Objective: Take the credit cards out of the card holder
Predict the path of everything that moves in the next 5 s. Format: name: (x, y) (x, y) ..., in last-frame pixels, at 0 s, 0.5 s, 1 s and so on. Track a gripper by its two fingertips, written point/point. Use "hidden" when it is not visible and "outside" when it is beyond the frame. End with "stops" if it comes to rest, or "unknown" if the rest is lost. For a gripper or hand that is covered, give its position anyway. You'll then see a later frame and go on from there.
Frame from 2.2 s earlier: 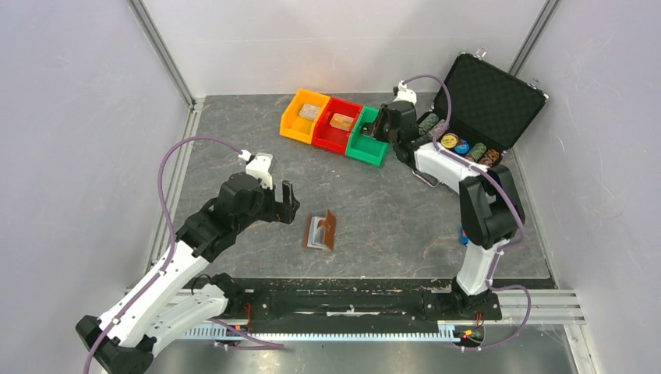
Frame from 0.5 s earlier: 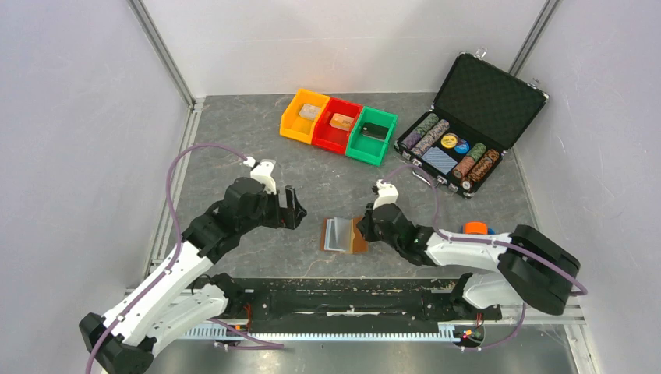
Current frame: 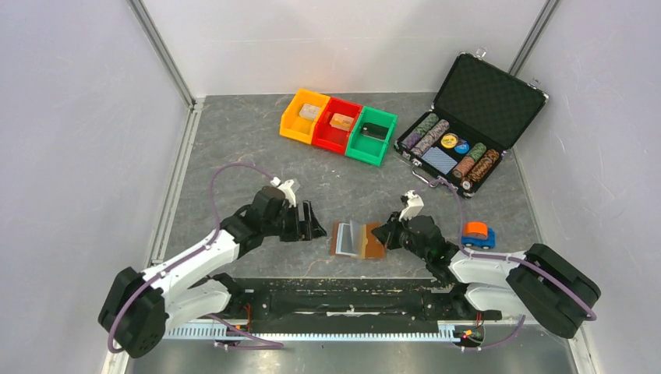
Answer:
robot's left gripper: (307, 234)/(325, 233) (322, 236)/(335, 234) (324, 239)/(337, 237) (328, 241)/(341, 239) (338, 244)/(348, 243) (347, 242)/(347, 242) (344, 239)/(344, 239) stops
robot's right gripper: (373, 229)/(374, 229) (374, 232)/(374, 232) (376, 235)/(380, 235) (379, 235)/(381, 235) (379, 236)/(380, 235) (377, 234)/(382, 233) (367, 221)/(373, 220) (352, 236)/(358, 234) (359, 241)/(365, 239) (355, 241)/(364, 238) (348, 244)/(361, 241)

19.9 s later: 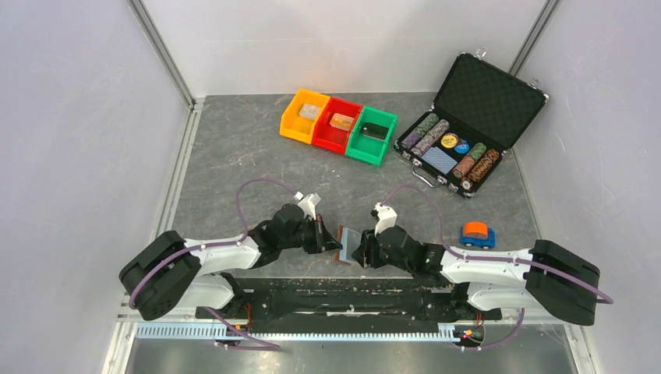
robot's right gripper: (353, 254)/(363, 251) (346, 257)/(360, 252) (348, 258)/(358, 254) (350, 256)/(361, 252) (364, 259)/(375, 256) (371, 255)/(381, 253) (363, 242)/(373, 240) (358, 247)/(365, 245) (364, 253)/(369, 251) (363, 253)/(367, 252) (358, 254)/(362, 253)

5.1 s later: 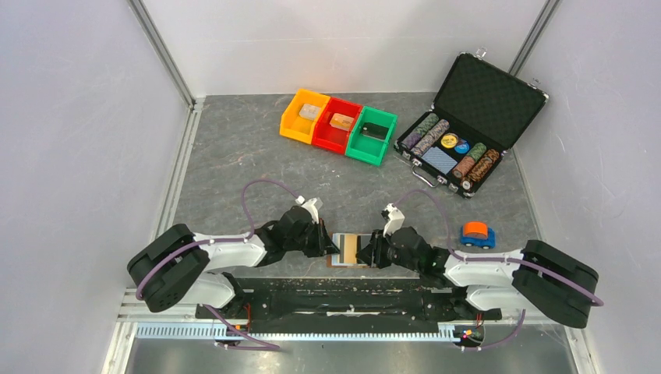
gold credit card with black stripe: (348, 249) (348, 249) (348, 249) (348, 249) (347, 248) (347, 248) (353, 248) (360, 243) (358, 236) (360, 214) (377, 194)
robot's left gripper: (338, 251)/(338, 251) (337, 251)/(338, 251) (337, 252)/(337, 252) (337, 252)/(337, 252) (337, 252)/(337, 252) (337, 252)/(337, 252) (337, 252)/(337, 252) (335, 250)/(338, 250) (338, 238)/(345, 239) (340, 212)/(352, 214) (330, 201)/(347, 201)
robot's right gripper: (357, 254)/(362, 253) (352, 253)/(358, 252) (353, 251)/(357, 250) (352, 252)/(356, 251) (350, 251)/(355, 251) (353, 251)/(355, 251) (363, 249)/(363, 249) (368, 246)/(368, 246) (365, 239)/(365, 239) (367, 214)/(367, 214) (382, 202)/(382, 202)

